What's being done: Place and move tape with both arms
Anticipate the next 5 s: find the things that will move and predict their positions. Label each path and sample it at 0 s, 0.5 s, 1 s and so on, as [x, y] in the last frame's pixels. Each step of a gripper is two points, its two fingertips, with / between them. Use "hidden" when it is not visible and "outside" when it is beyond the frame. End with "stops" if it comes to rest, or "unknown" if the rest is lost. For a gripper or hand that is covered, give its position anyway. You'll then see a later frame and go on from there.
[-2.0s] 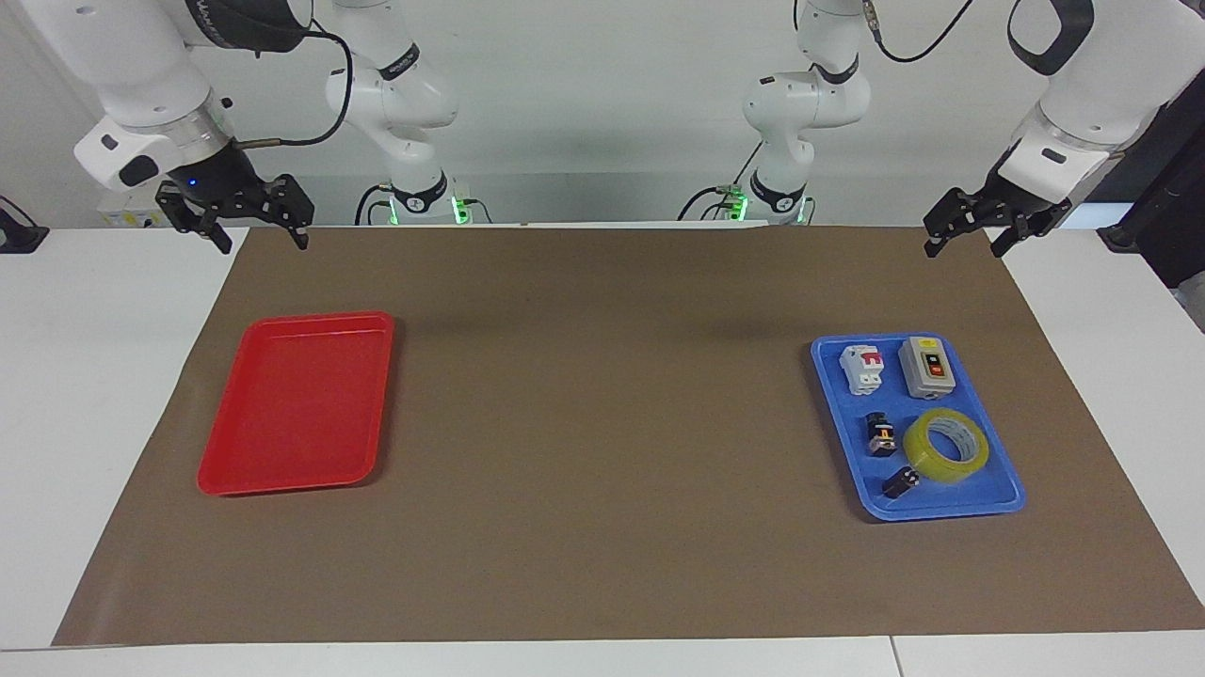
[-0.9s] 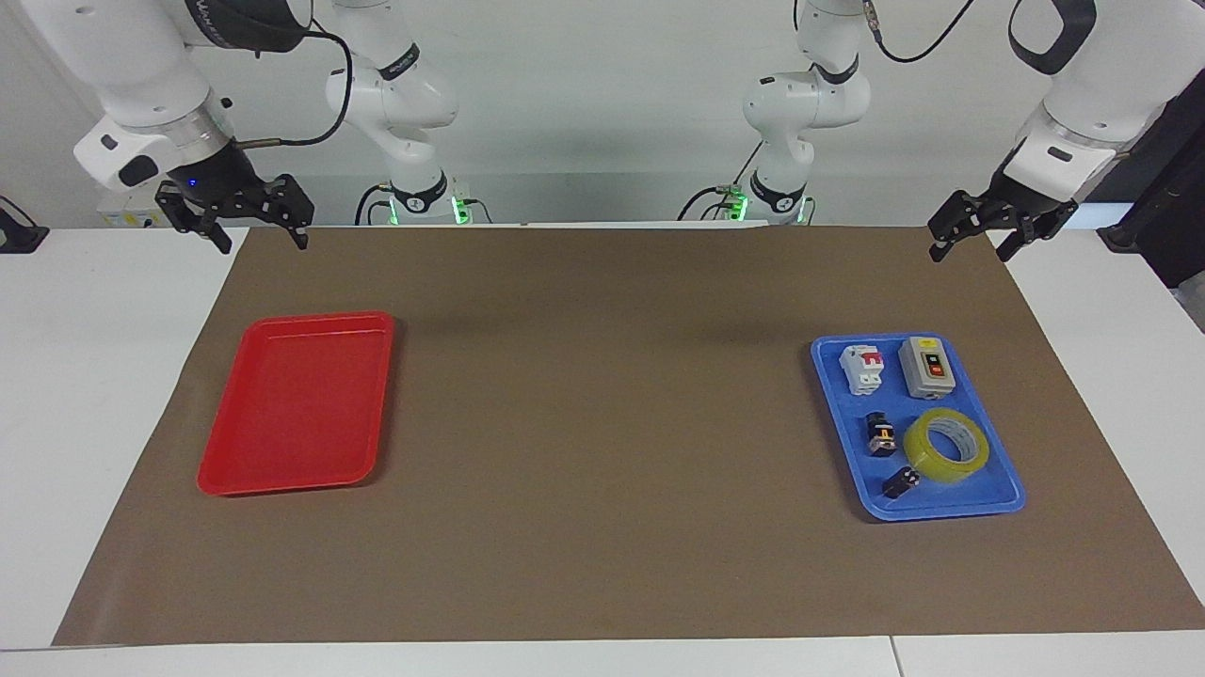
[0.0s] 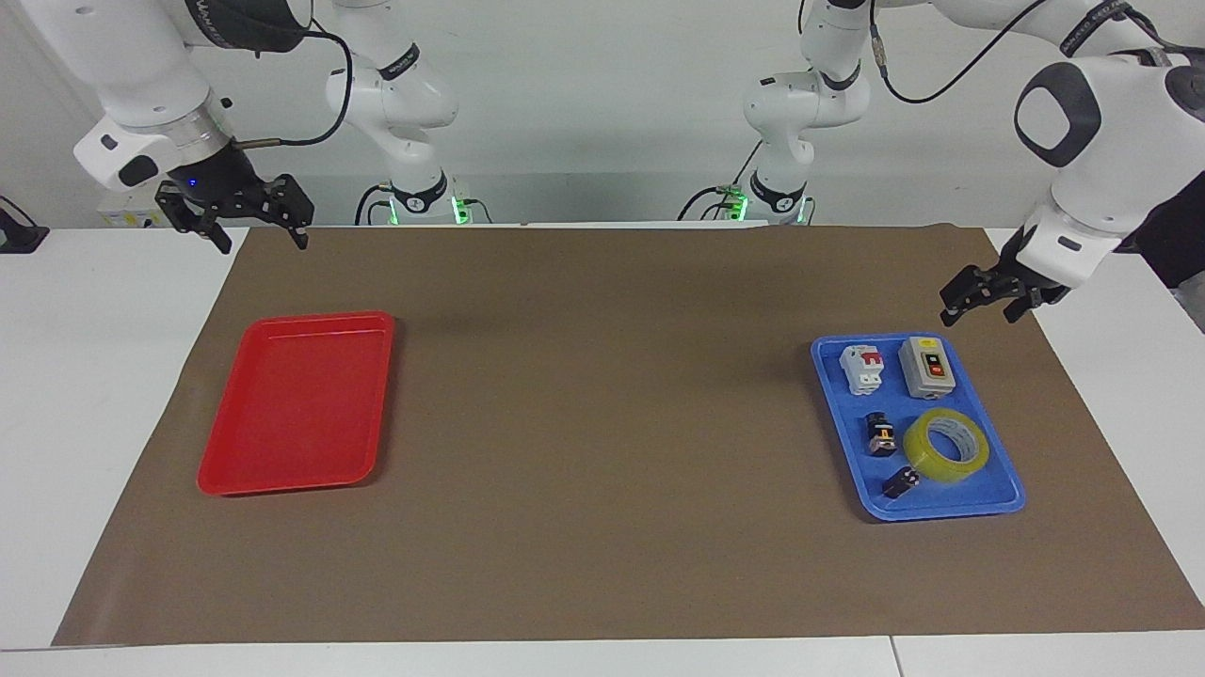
yellow tape roll: [945, 446] [945, 446] [945, 446] [945, 446] [943, 444] [943, 429] [915, 404] [793, 395] [670, 396] [614, 388] [599, 380]
robot's left gripper: [951, 322]/[1010, 318] [973, 397]/[1026, 388] [971, 425]/[1021, 414] [956, 437]/[999, 422] [950, 439]/[982, 426] [958, 434]/[967, 431] [952, 394]/[963, 391] [794, 396]/[806, 392] [669, 391]/[680, 388] [639, 393]/[650, 391] [614, 380]/[627, 378]

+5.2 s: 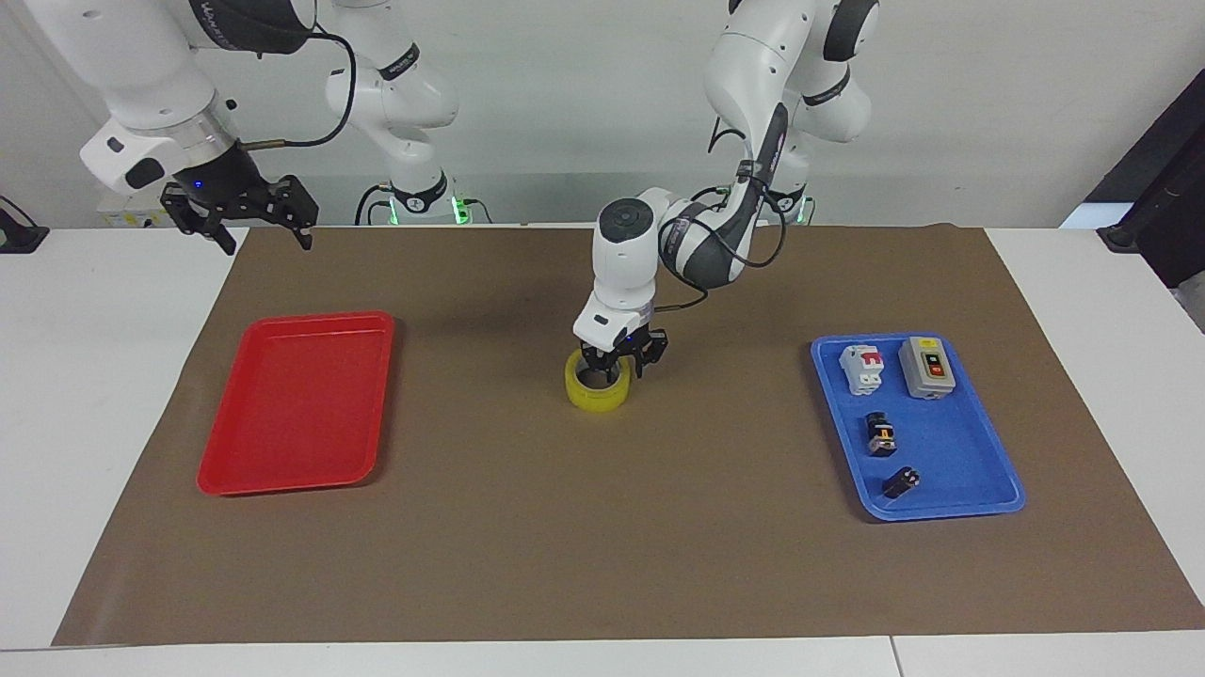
yellow tape roll: [597, 378] [597, 378] [597, 378] [597, 378] [597, 378] [597, 378] [595, 379] [561, 383] [445, 382] [306, 378] [313, 382]
robot's left gripper: [610, 381]/[634, 377] [672, 359]/[725, 348] [793, 334]/[848, 324] [889, 289]/[947, 284] [918, 254]/[979, 251] [911, 248]/[972, 247] stops
robot's right gripper: [233, 249]/[304, 245] [272, 264]/[342, 255] [480, 339]/[541, 331] [551, 405]/[602, 399] [557, 385]/[608, 378] [558, 379]/[606, 373] [555, 386]/[581, 383] [554, 384]/[565, 383] [360, 387]/[374, 383] [271, 393]/[283, 389] [280, 396]/[293, 392]

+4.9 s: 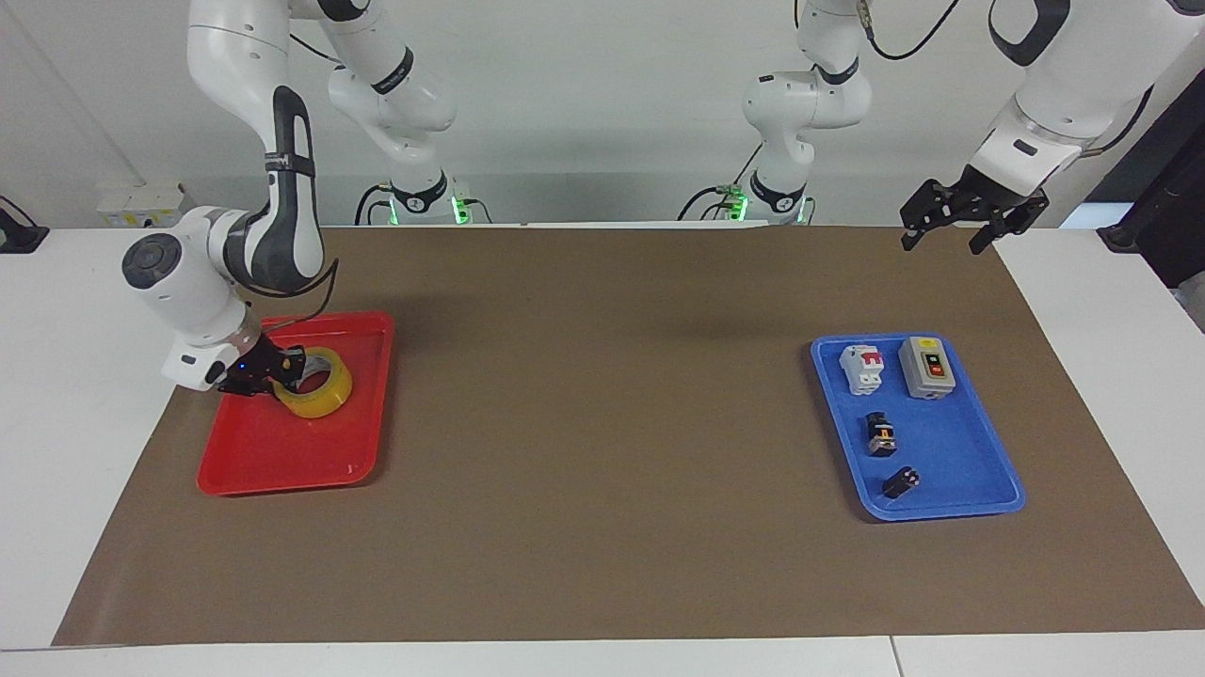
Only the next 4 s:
robot's right gripper: [279, 397]/[291, 393] [256, 398]/[298, 383] [224, 346]/[290, 330] [209, 248]/[280, 239] [253, 242]/[322, 235] [234, 239]/[303, 234] stops

